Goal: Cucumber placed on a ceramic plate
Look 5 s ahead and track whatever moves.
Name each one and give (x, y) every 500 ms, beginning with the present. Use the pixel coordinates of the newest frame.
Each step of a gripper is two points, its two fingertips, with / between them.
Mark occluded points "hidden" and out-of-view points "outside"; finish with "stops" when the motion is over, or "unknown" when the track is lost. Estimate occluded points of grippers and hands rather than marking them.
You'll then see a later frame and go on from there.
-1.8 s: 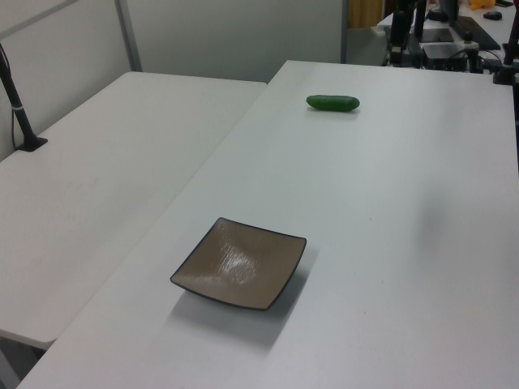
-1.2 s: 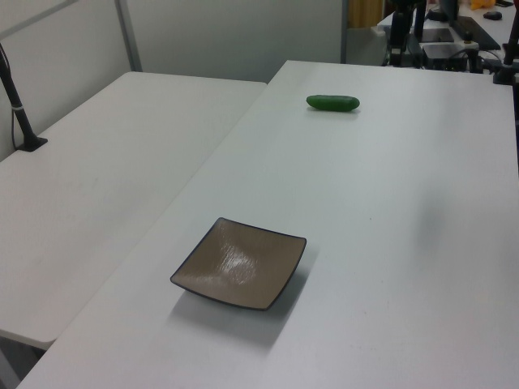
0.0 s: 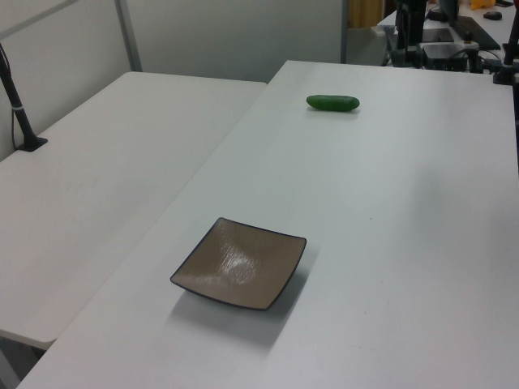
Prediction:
green cucumber: (332, 103) (332, 103) (332, 103) (332, 103) (332, 103) (332, 103) (332, 103) (332, 103) (333, 101) (336, 91) (347, 61)
gripper: (402, 49)/(409, 62) (401, 54)/(407, 67) (387, 33)/(388, 47) (365, 34)/(360, 49) (357, 48)/(349, 63) (350, 64)/(340, 78) (347, 83)/(335, 97) (346, 91)/(335, 105) (341, 97)/(334, 106) (339, 90)/(334, 96) (353, 60)/(349, 66)

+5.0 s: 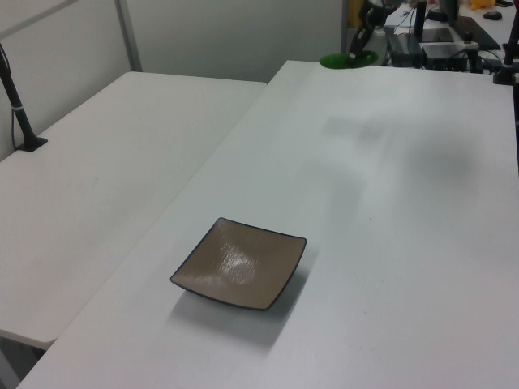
green cucumber: (349, 60) (367, 56) (354, 77) (309, 119) (260, 184) (246, 237) (246, 253) (245, 264) stops
gripper: (354, 59)/(350, 64) (372, 54)/(370, 59) (359, 75)/(358, 81) (314, 115)/(309, 120) (267, 180)/(261, 186) (254, 235)/(247, 244) (253, 256)/(246, 267) (254, 241)/(240, 261) (267, 174)/(251, 191) (343, 95)/(323, 112) (413, 59)/(391, 76)

